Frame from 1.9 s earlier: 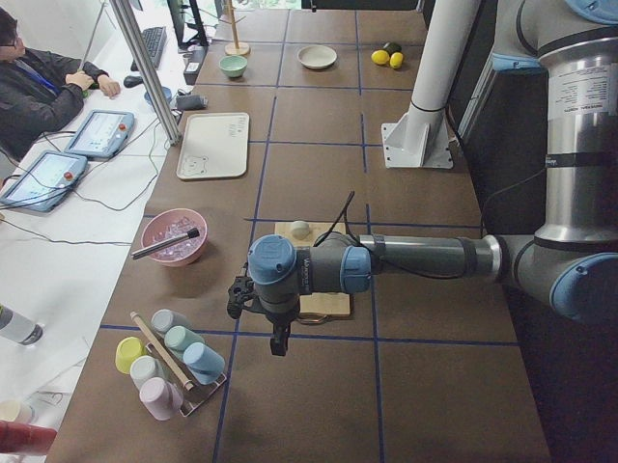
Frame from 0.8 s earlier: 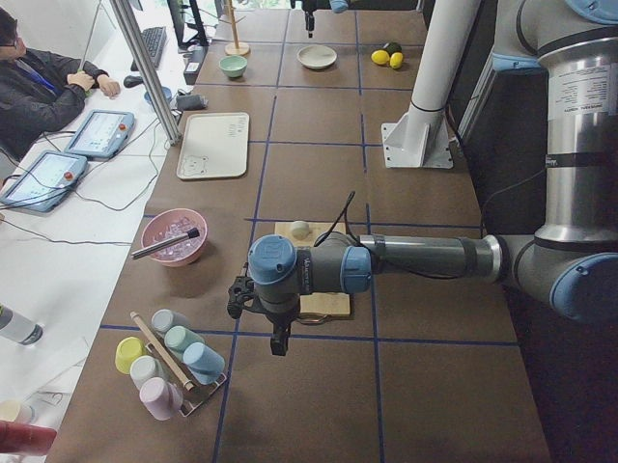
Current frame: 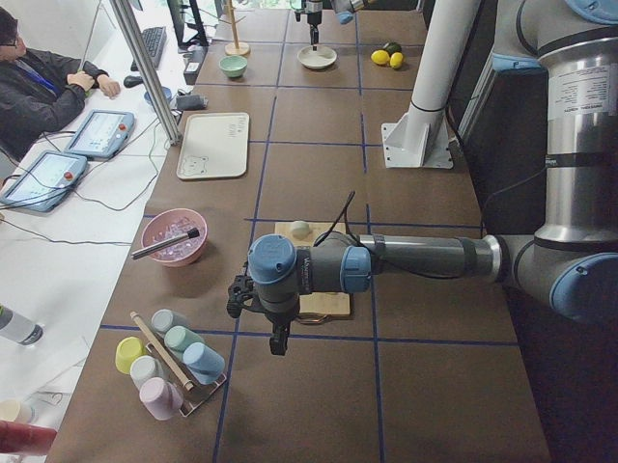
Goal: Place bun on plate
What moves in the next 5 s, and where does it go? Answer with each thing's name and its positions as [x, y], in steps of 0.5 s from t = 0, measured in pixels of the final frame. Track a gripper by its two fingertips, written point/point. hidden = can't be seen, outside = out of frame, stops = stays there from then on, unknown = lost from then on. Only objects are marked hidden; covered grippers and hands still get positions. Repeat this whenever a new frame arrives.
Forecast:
cream round plate: [317, 57] [316, 58] [314, 60] [311, 77] [304, 110] [301, 130] [301, 139] [301, 148] stops
left gripper: [278, 355]/[280, 348] [278, 355]/[280, 348] [278, 355]/[280, 348] [278, 355]/[280, 348] [278, 355]/[280, 348] [278, 355]/[280, 348] [277, 354]/[279, 348] [277, 353]/[279, 348] [268, 344]/[271, 338] [260, 335]/[263, 329] [252, 325]/[256, 320]
right gripper: [315, 50]/[315, 46] [314, 50]/[314, 47] [312, 50]/[312, 47] [309, 66]/[309, 63] [304, 99]/[304, 95] [301, 114]/[301, 110] [299, 115]/[299, 111] [296, 117]/[297, 112] outside outside outside

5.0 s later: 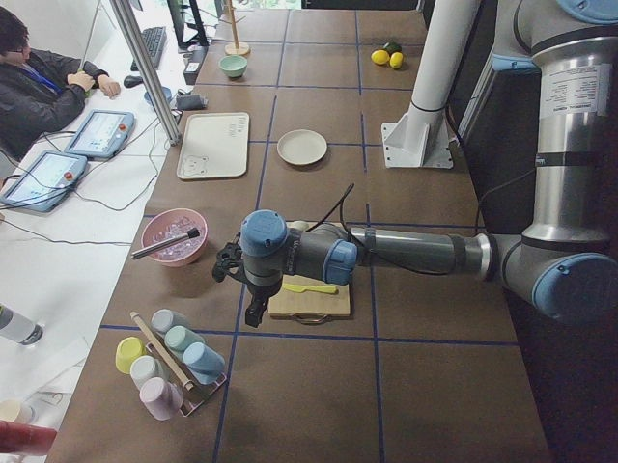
small white bun: [300, 229] hidden hidden [300, 229] [299, 224] [297, 219] [299, 201] [304, 169] [308, 144] stops
left gripper: [252, 326]/[256, 320] [260, 292]/[263, 286] [273, 261]/[275, 255] [297, 238]/[299, 231] [298, 231]/[300, 224] [298, 224]/[300, 217] [301, 205]/[303, 199] [306, 172]/[308, 165] [310, 145]/[312, 139] [309, 143]/[310, 137] [300, 157]/[299, 152]

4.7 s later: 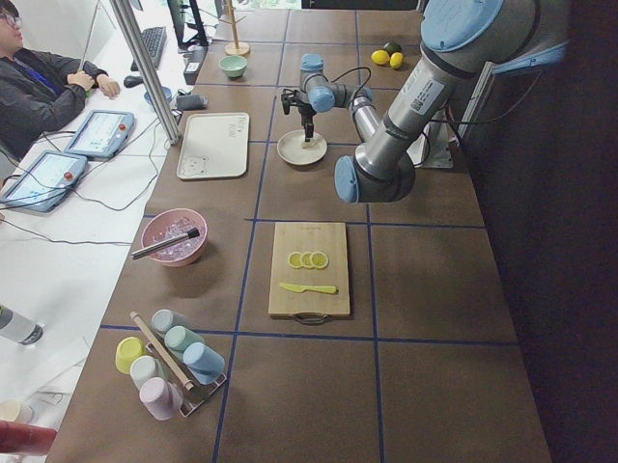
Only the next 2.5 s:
left gripper: [308, 142]/[310, 136] [294, 169]/[290, 163] [284, 209]/[277, 204] [283, 276]/[275, 271] [282, 335]/[275, 331] [286, 347]/[278, 343]

